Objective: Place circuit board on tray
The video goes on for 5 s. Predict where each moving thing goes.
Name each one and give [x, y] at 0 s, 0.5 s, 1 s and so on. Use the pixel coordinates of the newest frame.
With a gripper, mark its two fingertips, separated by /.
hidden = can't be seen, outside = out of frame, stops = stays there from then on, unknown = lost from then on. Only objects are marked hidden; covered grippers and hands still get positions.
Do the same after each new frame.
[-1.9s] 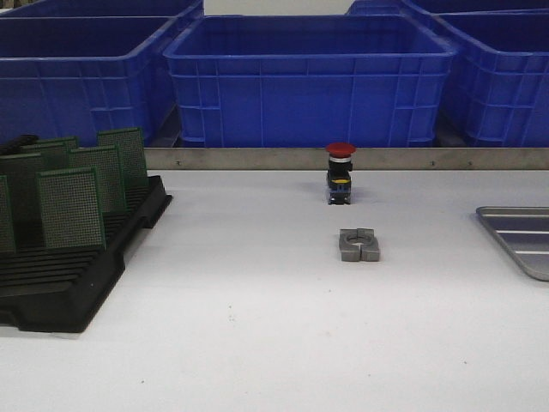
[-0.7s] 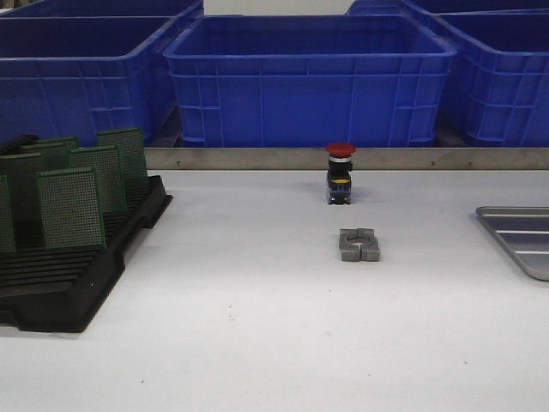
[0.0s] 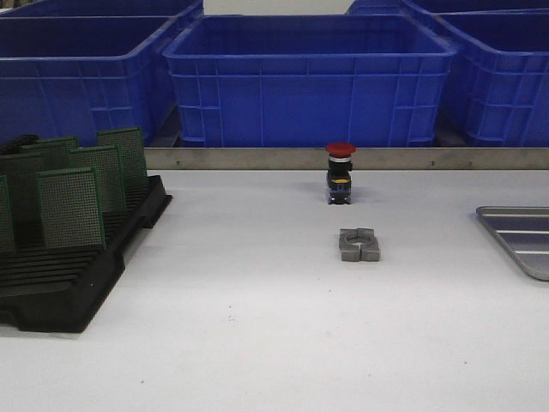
green perforated circuit board: [70, 208] [70, 208] [70, 208] [70, 208] [70, 208] [70, 208] [70, 208] [70, 208] [70, 208] [67, 209] [70, 165]
robot's left gripper: outside outside outside outside outside [11, 101]/outside [45, 161]/[26, 191] [61, 197]/[42, 226] [66, 219]/[49, 247] [63, 235]/[59, 241] [62, 194]/[62, 195]

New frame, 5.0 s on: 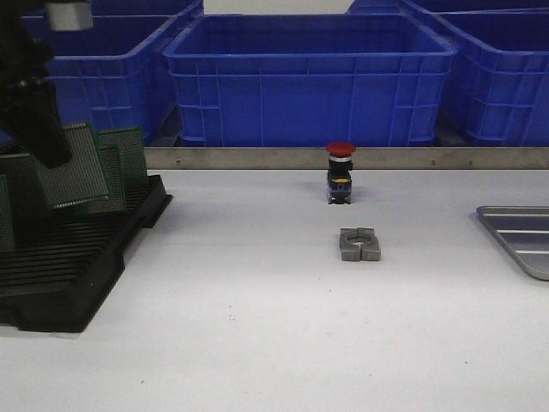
green perforated circuit board: [70, 165] [124, 45] [250, 22] [250, 22] [250, 22] [250, 22] [250, 22] [249, 22] [249, 22] [313, 50] [420, 97]
robot's left gripper: [62, 194]/[62, 195] [121, 78]/[120, 79] [248, 67]/[248, 68] [248, 67]/[248, 68] [248, 67]/[248, 68] [248, 67]/[248, 68] [248, 67]/[248, 68] [248, 67]/[248, 68] [248, 67]/[248, 67] [249, 60]/[249, 74] [249, 57]/[248, 78]
robot's right gripper: outside outside outside outside outside outside [353, 62]/[370, 59] [246, 65]/[266, 60] [236, 66]/[241, 65] [236, 66]/[236, 65] [370, 68]/[371, 68]

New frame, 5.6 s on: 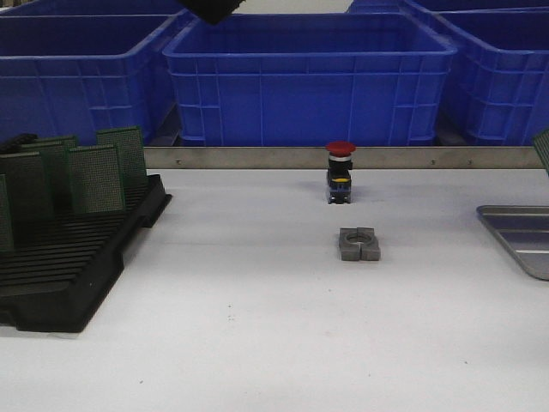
green perforated circuit board: [547, 153] [547, 196] [546, 221] [544, 234] [543, 247] stops
green perforated circuit board: [97, 179] [97, 179] [97, 179] [97, 179] [97, 179] [97, 179] [97, 179] [97, 179] [97, 179] [96, 180] [110, 174]
robot's left gripper: [249, 57]/[248, 78] [249, 57]/[248, 78] [249, 57]/[248, 78] [249, 57]/[248, 78] [240, 63]/[236, 86] [68, 76]/[50, 110] [82, 121]/[60, 159] [102, 144]/[84, 183] [104, 152]/[86, 190] [105, 182]/[87, 217] [92, 203]/[91, 205]
robot's right gripper: outside [547, 239]/outside [543, 237]/outside [535, 229]/outside [538, 214]/outside stops

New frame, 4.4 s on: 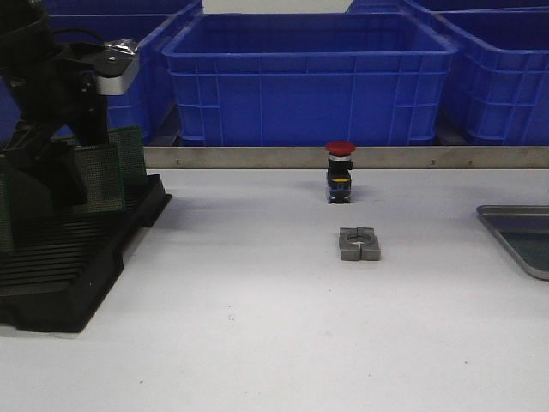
green perforated circuit board: [97, 179] [90, 180] [189, 151] [289, 122] [353, 117] [364, 146] [368, 158] stops
robot's left gripper: [106, 179]/[87, 216] [96, 198]/[94, 203] [84, 164]/[84, 165] [247, 104]/[247, 105] [382, 199]/[382, 199] [387, 201]/[387, 202] stops
robot's right gripper: [538, 214]/outside [538, 214]/outside [538, 214]/outside [537, 214]/outside [536, 213]/outside [480, 135]/[498, 158] [442, 106]/[448, 111] [400, 158]/[400, 156] [373, 171]/[377, 165] [365, 190]/[371, 184] [354, 192]/[357, 188]

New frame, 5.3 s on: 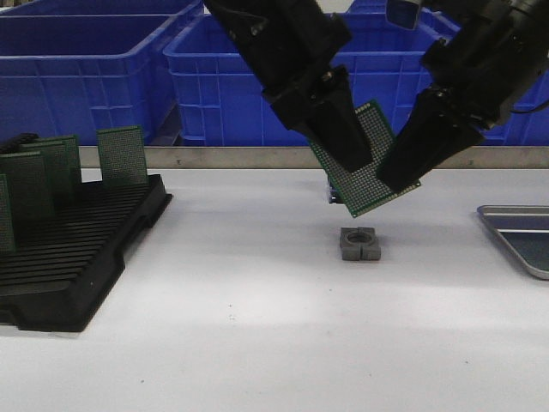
green perforated circuit board: [365, 159] [365, 160] [447, 150] [530, 140] [547, 175] [547, 218] [547, 241] [547, 254] stops
robot's left gripper: [389, 201]/[389, 202] [387, 189]/[390, 209] [386, 179]/[393, 221] [387, 178]/[394, 220] [387, 177]/[394, 220] [387, 177]/[394, 220] [387, 177]/[394, 220] [387, 176]/[395, 218] [349, 78]/[384, 101] outside outside
robot's right gripper: [357, 195]/[357, 193] [355, 195]/[355, 194] [387, 200]/[387, 200] [523, 177]/[524, 177] outside outside [536, 226]/outside [539, 223]/outside [515, 145]/outside [525, 25]/outside outside

